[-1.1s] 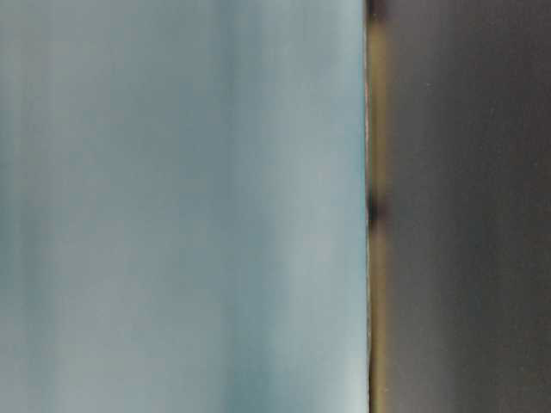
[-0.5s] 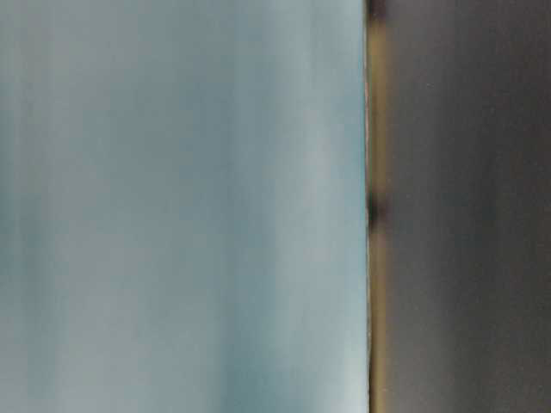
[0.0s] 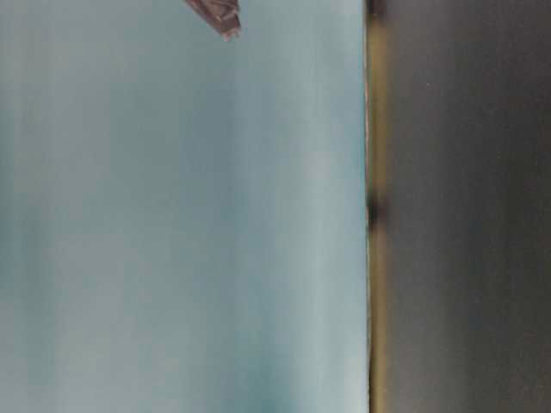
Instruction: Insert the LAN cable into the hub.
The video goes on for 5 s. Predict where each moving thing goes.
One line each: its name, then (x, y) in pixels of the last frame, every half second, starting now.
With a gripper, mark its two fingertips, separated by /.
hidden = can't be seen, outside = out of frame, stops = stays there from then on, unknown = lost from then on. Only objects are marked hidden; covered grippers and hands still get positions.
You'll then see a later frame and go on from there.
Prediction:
blue LAN cable: hidden hidden hidden hidden hidden hidden hidden hidden hidden (498, 134) (463, 150)
grey USB hub: hidden hidden hidden hidden hidden hidden (407, 375) (411, 376) (413, 377) (415, 365) (446, 348)
right gripper: (230, 38)/(238, 31) (306, 75)/(326, 53) (304, 74)/(319, 55) (304, 73)/(316, 56) (362, 91)/(382, 79) (435, 114)/(466, 106) (509, 137)/(549, 134) (549, 152)/(549, 138) (549, 138)/(549, 133) (499, 155)/(509, 154) (461, 187)/(469, 184)
left gripper: outside outside (520, 376)/(549, 400) (546, 365)/(549, 387) (507, 374)/(514, 392) (452, 390)/(467, 402) (396, 405)/(421, 411) (399, 405)/(424, 411) (401, 407)/(426, 411) (399, 391)/(426, 400) (430, 360)/(460, 373)

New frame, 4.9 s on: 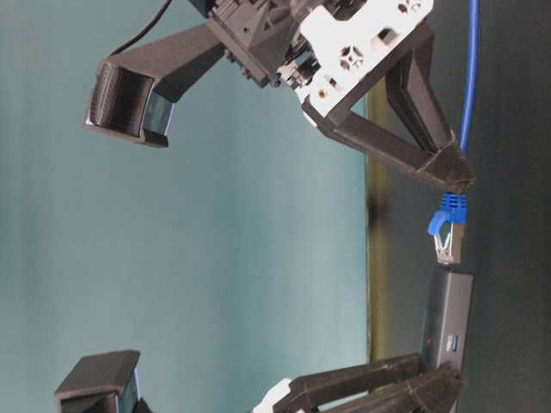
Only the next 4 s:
blue LAN cable: (462, 150) (465, 149) (470, 148) (475, 147) (482, 145) (494, 139) (504, 134) (513, 134) (521, 134)
grey USB hub: (446, 348) (448, 346) (450, 344) (452, 343) (457, 340) (472, 334) (484, 329) (479, 327) (474, 325)
right gripper: (461, 187)/(469, 184) (463, 186)/(471, 183) (467, 187)/(475, 184) (471, 188)/(480, 186) (477, 188)/(486, 185) (490, 180)/(500, 177) (502, 175)/(512, 172) (507, 176)/(517, 173) (513, 178)/(521, 174)
left gripper: (430, 361)/(460, 373) (431, 356)/(461, 369) (435, 352)/(465, 364) (439, 347)/(469, 359) (446, 340)/(475, 353) (462, 326)/(491, 340) (473, 313)/(504, 328) (468, 306)/(500, 320) (463, 298)/(496, 312)

